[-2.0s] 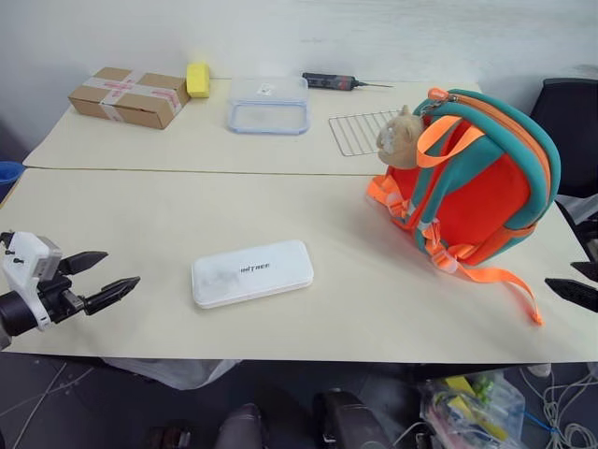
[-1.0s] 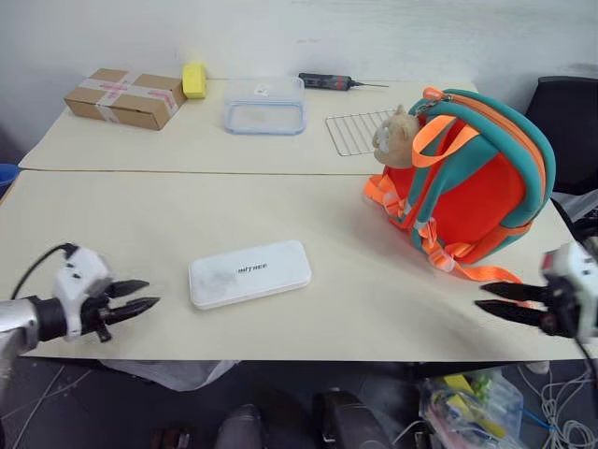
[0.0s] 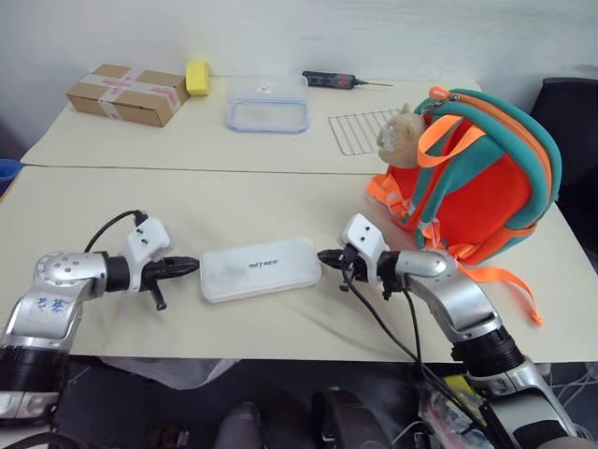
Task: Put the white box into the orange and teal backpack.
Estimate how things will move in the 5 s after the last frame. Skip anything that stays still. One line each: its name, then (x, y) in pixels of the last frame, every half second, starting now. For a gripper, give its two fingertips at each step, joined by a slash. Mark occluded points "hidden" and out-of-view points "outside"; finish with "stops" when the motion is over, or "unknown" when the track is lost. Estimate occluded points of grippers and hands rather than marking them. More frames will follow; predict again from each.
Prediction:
white plastic box: (261, 269) (271, 262) (273, 261) (278, 258) (280, 252) (309, 226) (285, 193) (266, 184) (265, 179) (253, 183) (250, 181)
orange and teal backpack: (472, 178) (472, 178) (472, 178) (472, 178) (472, 178) (472, 178) (486, 159) (483, 158) (454, 161) (436, 157) (427, 155)
beige plush keychain: (399, 139) (399, 139) (399, 139) (399, 139) (399, 139) (399, 139) (426, 107) (426, 102) (389, 117) (376, 112) (367, 112)
left gripper: (199, 262)/(200, 266) (205, 254)/(207, 258) (219, 261)/(215, 265) (245, 256)/(234, 262) (252, 250)/(244, 254) (273, 226)/(264, 233) (248, 202)/(242, 209) (235, 193)/(230, 200) (235, 189)/(230, 196) (226, 192)/(221, 198) (223, 190)/(219, 196)
right gripper: (317, 255)/(319, 253) (329, 257)/(331, 254) (331, 258)/(333, 255) (335, 256)/(336, 254) (335, 254)/(336, 252) (340, 264)/(355, 253) (392, 210)/(433, 203) (418, 207)/(457, 200) (402, 159)/(436, 164) (376, 168)/(411, 164) (347, 185)/(376, 181)

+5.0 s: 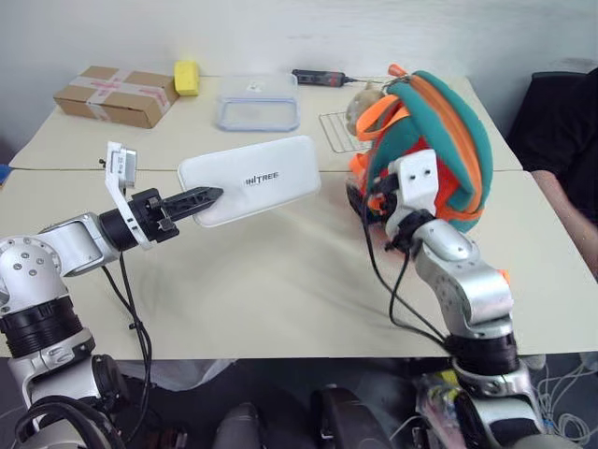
white plastic box: (250, 181) (249, 180) (242, 169) (224, 135) (302, 120) (308, 155) hidden hidden hidden hidden hidden
orange and teal backpack: (427, 155) (425, 153) (429, 149) (447, 157) (434, 199) (441, 198) (439, 201) (428, 207) (439, 204) (434, 207) (434, 204)
beige plush keychain: (367, 112) (368, 110) (372, 103) (375, 126) (373, 195) (394, 196) (391, 203) (379, 214) (389, 199) (392, 204) (394, 201)
left gripper: (223, 190)/(219, 196) (224, 189)/(220, 195) (216, 181)/(211, 187) (199, 150)/(194, 157) (252, 141)/(246, 150) (264, 168)/(260, 151) (343, 189)/(338, 173) (376, 194)/(368, 172) (373, 198)/(361, 154) (407, 216)/(386, 175) (405, 211)/(389, 181)
right gripper: (347, 185)/(376, 181) (343, 162)/(374, 157) (357, 153)/(376, 145) (368, 166)/(384, 165) (409, 241)/(420, 235) (434, 240)/(444, 234) (414, 244)/(426, 239) (399, 254)/(411, 249) (406, 244)/(418, 239) (399, 247)/(411, 242) (401, 243)/(413, 238)

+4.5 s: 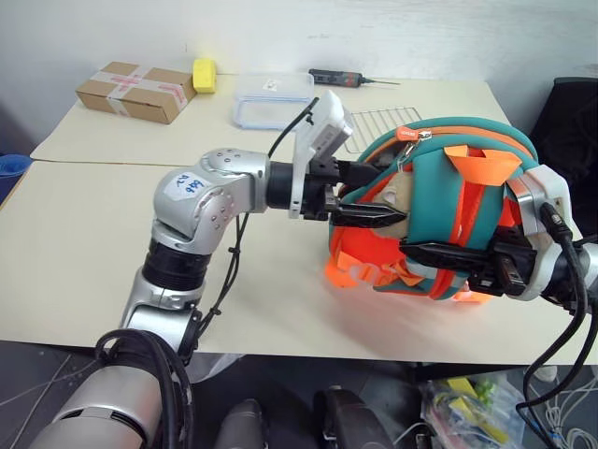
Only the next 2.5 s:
orange and teal backpack: (434, 207) (434, 204) (434, 201) (437, 195) (427, 196) (439, 196)
beige plush keychain: (392, 204) (394, 201) (396, 198) (380, 154) (320, 199) (330, 254)
left gripper: (407, 216)/(386, 175) (405, 211)/(389, 181) (403, 205)/(392, 187) (366, 142)/(361, 137) (310, 193)/(308, 185) (323, 255)/(322, 249)
right gripper: (399, 247)/(411, 242) (401, 243)/(413, 238) (403, 238)/(414, 234) (425, 226)/(435, 224) (422, 233)/(432, 229) (412, 238)/(421, 234)

